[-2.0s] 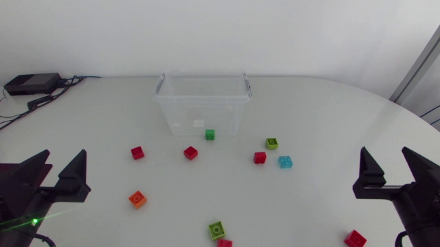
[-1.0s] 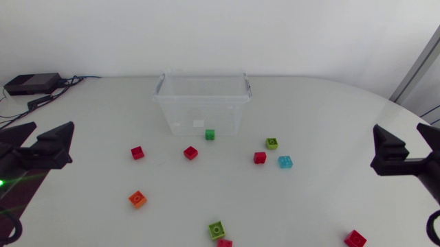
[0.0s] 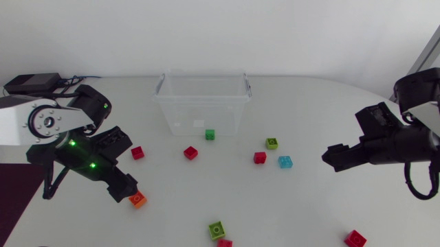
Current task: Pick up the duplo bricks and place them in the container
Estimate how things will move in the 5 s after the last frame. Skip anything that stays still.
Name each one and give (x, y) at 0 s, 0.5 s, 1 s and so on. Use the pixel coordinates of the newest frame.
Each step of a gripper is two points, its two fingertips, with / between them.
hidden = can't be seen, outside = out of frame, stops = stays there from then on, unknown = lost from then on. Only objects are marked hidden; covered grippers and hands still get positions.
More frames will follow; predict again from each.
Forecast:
orange duplo brick: (137, 199) (137, 199) (137, 194) (140, 164) (150, 107) (167, 95) (188, 112) (192, 116) stops
light blue duplo brick: (285, 162) (285, 162) (285, 162) (285, 162) (285, 163) (283, 139) (279, 97) (254, 82) hidden (213, 118) (209, 117)
robot's left gripper: (119, 178)/(137, 197) (125, 197)/(139, 215) (134, 200)/(140, 208) (134, 168)/(140, 174) (142, 106)/(149, 111) (171, 85)/(179, 88) (164, 80)/(184, 88) (112, 85)/(134, 97) (117, 133)/(131, 150) (128, 136)/(135, 153) (136, 147)/(140, 163)
robot's right gripper: (319, 162)/(348, 155) (305, 165)/(330, 155) (289, 173)/(314, 162) (278, 166)/(300, 159) (276, 168)/(289, 164) (284, 156)/(293, 153) (274, 104)/(284, 101) (244, 84)/(253, 81) (223, 83)/(233, 79) (226, 84)/(251, 74) (260, 115)/(284, 106)

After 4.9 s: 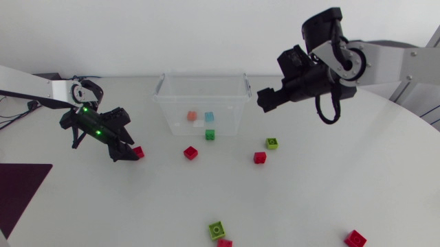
red duplo brick: (137, 152) (137, 147) (139, 129) (161, 121) (184, 113) (195, 111) (198, 113) stops
lime green duplo brick: (272, 143) (272, 143) (272, 143) hidden hidden hidden hidden hidden hidden (208, 121) (208, 121)
red duplo brick: (190, 153) (190, 153) (190, 153) (190, 153) (190, 153) (190, 153) (190, 153) (190, 153) (190, 152) (190, 145) (185, 111)
robot's left gripper: (135, 145)/(139, 162) (140, 153)/(141, 159) (137, 122)/(139, 129) (157, 74)/(163, 79) (177, 78)/(185, 83) (163, 70)/(185, 80) (159, 124)/(177, 144) (175, 151)/(188, 171) (184, 146)/(197, 164) (190, 153)/(195, 159) (184, 125)/(190, 131)
robot's right gripper: (256, 107)/(281, 98) (262, 134)/(286, 125) (262, 147)/(283, 140) (266, 146)/(279, 143) (275, 140)/(284, 138) (275, 101)/(285, 99) (245, 79)/(255, 76) (220, 87)/(233, 82) (228, 92)/(254, 84) (255, 143)/(280, 133) (254, 165)/(275, 156)

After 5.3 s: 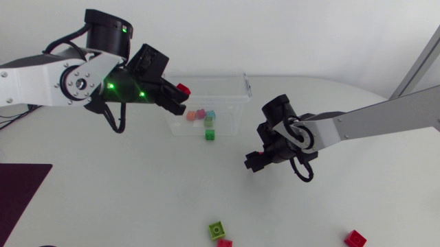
red duplo brick: (182, 91) (183, 75) (190, 113) (192, 126) stops
red duplo brick: (260, 158) hidden hidden hidden hidden (224, 97) (223, 122) (223, 121) hidden hidden hidden
robot's left gripper: (180, 94)/(188, 100) (180, 79)/(188, 82) (177, 68)/(197, 76) (156, 74)/(181, 84) (131, 96)/(158, 108) (112, 111)/(140, 126) (102, 123)/(129, 136) (100, 127)/(128, 140) (101, 129)/(129, 142) (102, 130)/(129, 143) (103, 137)/(130, 150)
robot's right gripper: (252, 167)/(272, 158) (255, 164)/(263, 160) (267, 144)/(276, 141) (251, 95)/(262, 92) (229, 89)/(239, 86) (213, 89)/(232, 82) (213, 104)/(237, 88) (216, 124)/(240, 107) (219, 97)/(246, 81) (221, 133)/(246, 116) (223, 149)/(245, 135)

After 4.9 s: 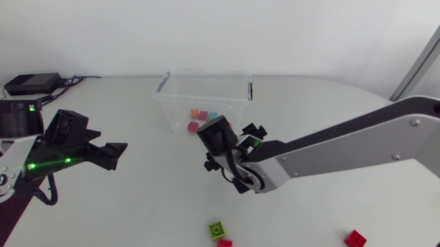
dark green duplo brick: hidden hidden hidden hidden hidden hidden hidden hidden (211, 136) hidden (229, 49)
robot's left gripper: (103, 136)/(130, 149) (105, 136)/(132, 149) (108, 138)/(134, 151) (108, 137)/(135, 150) (110, 137)/(136, 150) (110, 137)/(136, 150) (110, 137)/(135, 150) (109, 137)/(134, 150) (109, 139)/(135, 152) (109, 141)/(134, 155) (131, 162)/(150, 185)
robot's right gripper: (224, 147)/(246, 133) (213, 148)/(236, 138) (202, 147)/(227, 141) (197, 147)/(222, 143) (200, 140)/(221, 137) (203, 139)/(218, 136) (204, 140)/(218, 138) (204, 139)/(217, 137) (207, 136)/(215, 135) (212, 145)/(221, 143) (219, 60)/(230, 60)

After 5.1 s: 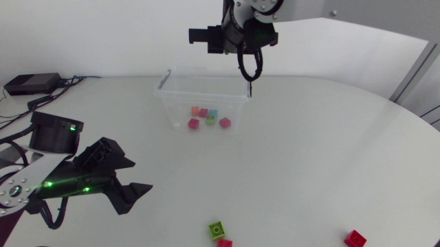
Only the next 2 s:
dark green duplo brick: (229, 49) (219, 81) (208, 113) stops
robot's left gripper: (135, 167)/(153, 192) (153, 202)/(158, 241) (162, 231)/outside (167, 245)/outside outside
robot's right gripper: (220, 54)/(232, 54) (219, 88)/(235, 87) (221, 76)/(248, 77) (233, 74)/(264, 74) (249, 122)/(277, 117)

